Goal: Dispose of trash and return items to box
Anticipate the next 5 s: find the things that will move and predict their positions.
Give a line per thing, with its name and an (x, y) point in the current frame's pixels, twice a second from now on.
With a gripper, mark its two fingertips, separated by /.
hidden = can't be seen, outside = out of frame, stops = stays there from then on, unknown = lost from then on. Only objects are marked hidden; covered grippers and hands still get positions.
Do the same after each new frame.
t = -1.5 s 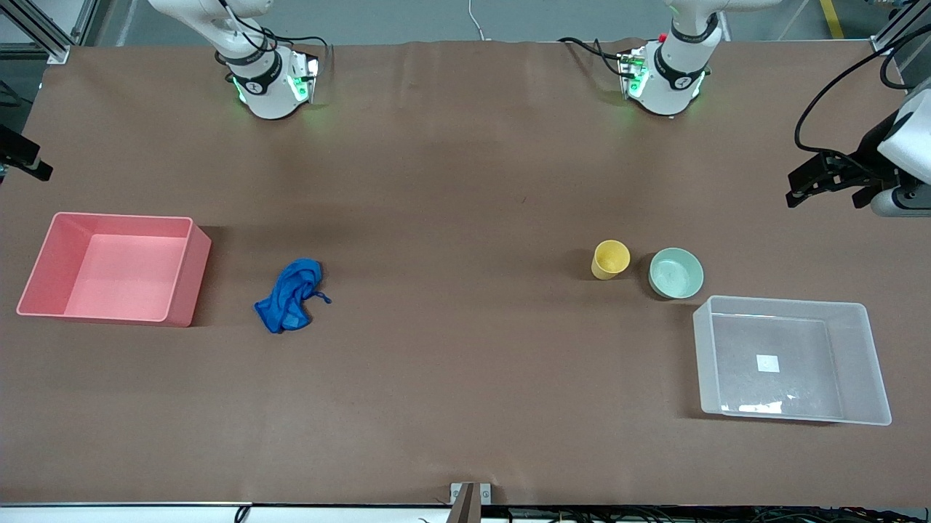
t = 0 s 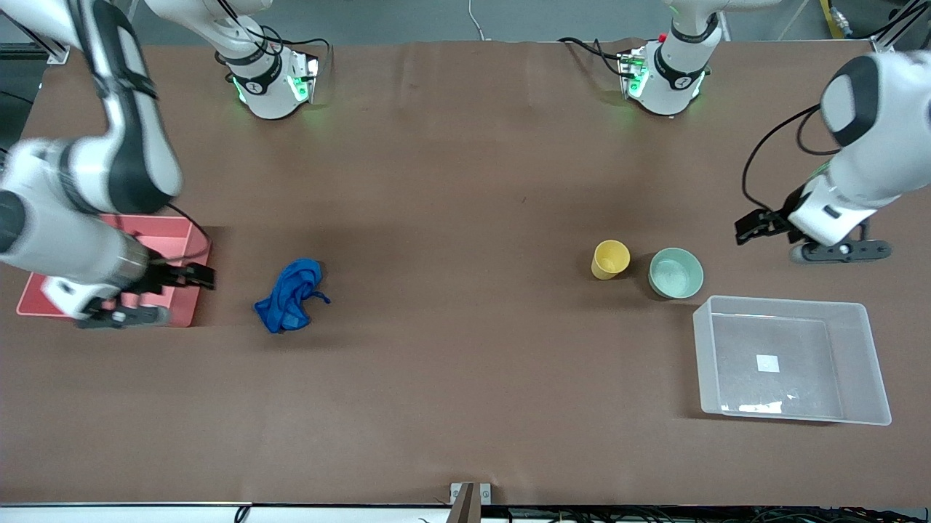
blue cloth: (291, 296) (291, 296) (291, 296) (290, 296) (255, 290) (125, 270) (90, 271) (129, 274) (143, 283) stops
green bowl: (676, 273) (676, 273) (676, 273) (676, 276) (690, 272) (745, 309) (766, 349) (757, 356) (749, 353) stops
robot's left gripper: (741, 241)/(788, 239) (701, 257)/(741, 256) (682, 280)/(716, 278) (690, 282)/(699, 282) (708, 276)/(711, 276) (767, 310)/(769, 309) (788, 353)/(790, 353) (776, 357)/(779, 357) (772, 356)/(795, 355) (799, 320)/(849, 322) (709, 258)/(758, 261)
robot's right gripper: (164, 289)/(210, 284) (245, 303)/(285, 297) (263, 300)/(298, 295) (275, 300)/(287, 298) (242, 293)/(249, 292) (103, 275)/(111, 274) (66, 275)/(73, 273) (112, 280)/(125, 277) (100, 280)/(141, 274) (78, 268)/(123, 274) (35, 199)/(86, 206)

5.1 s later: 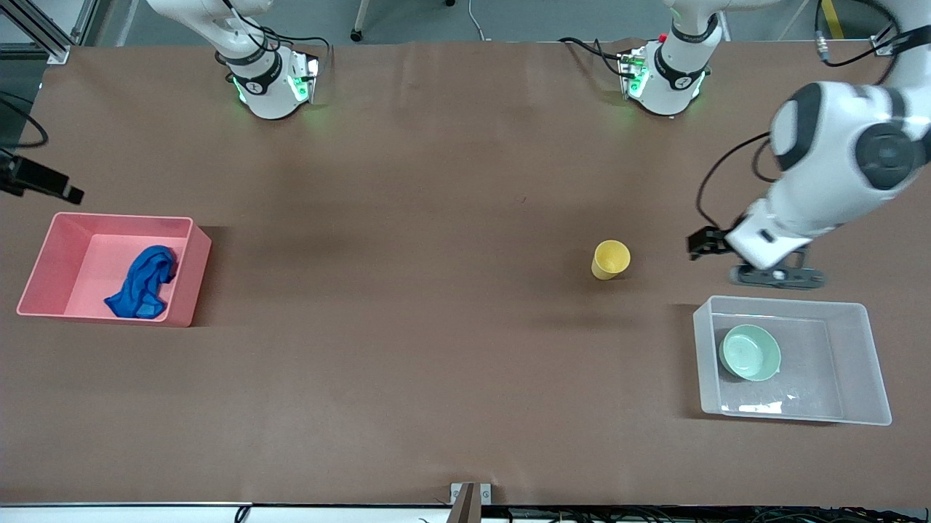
yellow cup: (611, 260) (610, 261) (610, 262) (627, 276) (675, 313) (705, 325) (734, 334) (755, 342) stops
robot's left gripper: (693, 256)/(740, 260) (622, 252)/(661, 259) (613, 261)/(632, 265) (624, 275)/(626, 275) (686, 314)/(687, 314) (776, 347)/(777, 346) (778, 351)/(780, 351) (765, 346)/(780, 347) (785, 335)/(835, 339) (804, 254)/(863, 255) (816, 205)/(879, 206)
robot's right gripper: (27, 190)/(79, 197) (20, 175)/(73, 181) (26, 176)/(79, 182) (21, 179)/(77, 184) (6, 177)/(68, 181) (0, 176)/(63, 179) outside/(62, 179) outside/(61, 179) outside/(57, 185) outside/(52, 192) outside/(53, 192)

